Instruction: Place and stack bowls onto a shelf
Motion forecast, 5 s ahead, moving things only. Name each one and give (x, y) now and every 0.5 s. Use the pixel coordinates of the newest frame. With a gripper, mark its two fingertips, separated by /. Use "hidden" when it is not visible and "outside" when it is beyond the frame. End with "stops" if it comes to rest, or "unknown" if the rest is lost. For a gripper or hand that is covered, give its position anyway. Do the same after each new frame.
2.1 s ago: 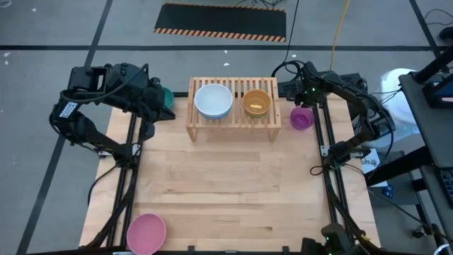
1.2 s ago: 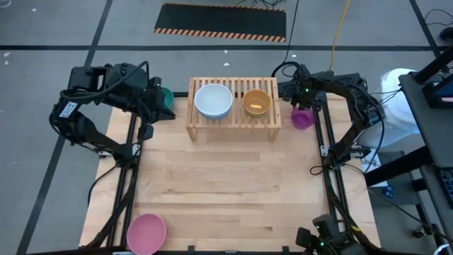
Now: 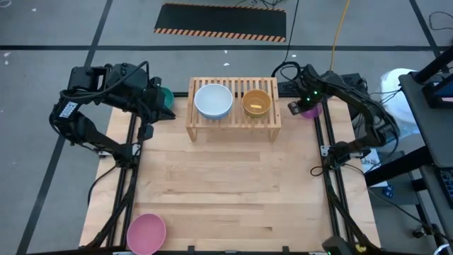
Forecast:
purple translucent bowl: (311, 108) (307, 102) (302, 97) (285, 95) (265, 94) (257, 94) (256, 95) (256, 95) (257, 98) stops
robot's left gripper: (176, 116)/(175, 118) (176, 116)/(175, 118) (176, 116)/(176, 118) (176, 116)/(176, 118) (176, 116)/(176, 118) (176, 116)/(176, 118) (176, 116)/(176, 118) (176, 116)/(176, 118) (176, 116)/(176, 118) (171, 138)/(171, 140) (163, 179)/(163, 181)
robot's right gripper: (300, 110)/(300, 110) (305, 124)/(305, 124) (303, 113)/(303, 113) (285, 106)/(285, 106) (268, 110)/(268, 110) (262, 108)/(262, 108) (262, 112)/(262, 112) (261, 109)/(261, 107) (263, 102)/(263, 98) (286, 88)/(287, 82) (306, 84)/(308, 78)

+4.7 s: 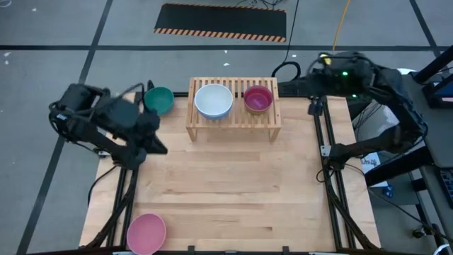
pink bowl: (146, 234) (146, 234) (146, 234) (146, 234) (146, 234) (146, 234) (146, 234) (149, 234) (160, 233) (170, 222) (183, 168)
robot's left gripper: (168, 152)/(168, 154) (153, 194)/(153, 196) (147, 201)/(147, 202) (154, 215)/(154, 215) (152, 212)/(152, 215) (147, 215)/(147, 219) (148, 213)/(147, 217) (155, 214)/(154, 217) (159, 216)/(159, 216) (166, 207)/(166, 207) (177, 153)/(177, 153)
robot's right gripper: (296, 86)/(297, 80) (310, 84)/(312, 78) (308, 78)/(311, 72) stops

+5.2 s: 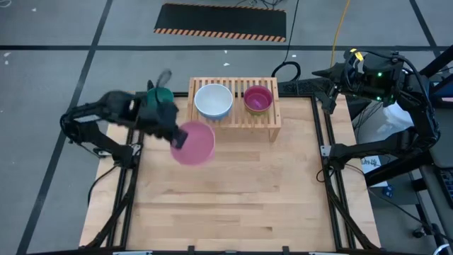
pink bowl: (193, 144) (195, 101) (204, 87) (207, 93) (210, 96) stops
robot's left gripper: (182, 133)/(182, 133) (185, 90)/(185, 90) (196, 73)/(196, 73) (198, 81)/(199, 81) (204, 86)/(204, 86) (206, 82)/(207, 84) (203, 79)/(205, 81) (180, 71)/(181, 73) (168, 80)/(170, 81) (157, 96)/(159, 97) (159, 96)/(161, 97)

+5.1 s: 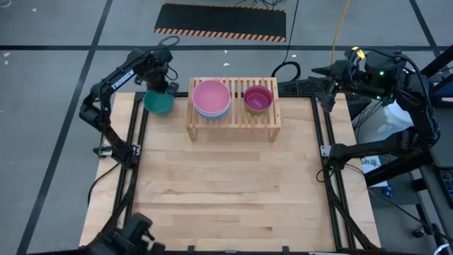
robot's left gripper: (161, 92)/(163, 93) (156, 87)/(158, 87) (155, 106)/(157, 107) (157, 110)/(159, 112) (158, 111)/(159, 112) (158, 112)/(159, 114) (158, 114)/(159, 116) (161, 111)/(162, 113) (160, 112)/(161, 114) (160, 111)/(161, 113) (162, 108)/(162, 110)

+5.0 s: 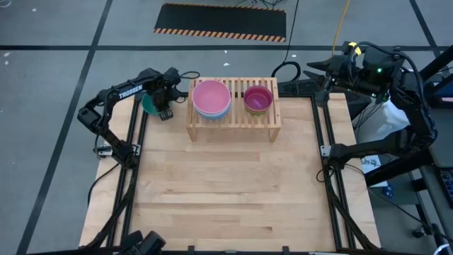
teal green bowl: (156, 102) (156, 102) (156, 102) (156, 103) (156, 103) (155, 104) (155, 104) (147, 101) (141, 81) (153, 74) (169, 70)
robot's left gripper: (162, 108)/(162, 110) (160, 110)/(161, 112) (157, 113)/(158, 115) (158, 113)/(159, 115) (159, 112)/(160, 114) (159, 116)/(159, 117) (160, 116)/(160, 116) (154, 113)/(154, 113) (147, 94)/(147, 94) (159, 88)/(159, 88) (173, 88)/(173, 89)

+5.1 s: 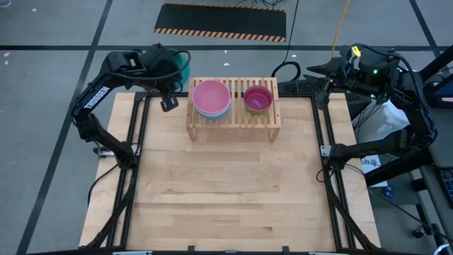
teal green bowl: (173, 69) (189, 67) (200, 78) (206, 86) (211, 92) (210, 91) (206, 88) (201, 106) (196, 124) (192, 142) (189, 157)
robot's left gripper: (176, 87)/(176, 88) (193, 86)/(193, 86) (202, 98)/(202, 98) (205, 104)/(205, 104) (212, 109)/(212, 109) (211, 108)/(211, 109) (205, 107)/(205, 107) (192, 99)/(192, 99) (194, 117)/(194, 118) (190, 163)/(190, 163) (185, 174)/(185, 174)
robot's right gripper: (304, 75)/(307, 69) (305, 80)/(308, 74) (306, 81)/(308, 76) (306, 83)/(309, 77) (306, 83)/(309, 77) (307, 84)/(310, 78) (307, 84)/(310, 78) (307, 84)/(310, 78) (307, 84)/(310, 78) (307, 83)/(310, 78) (301, 96)/(302, 90)

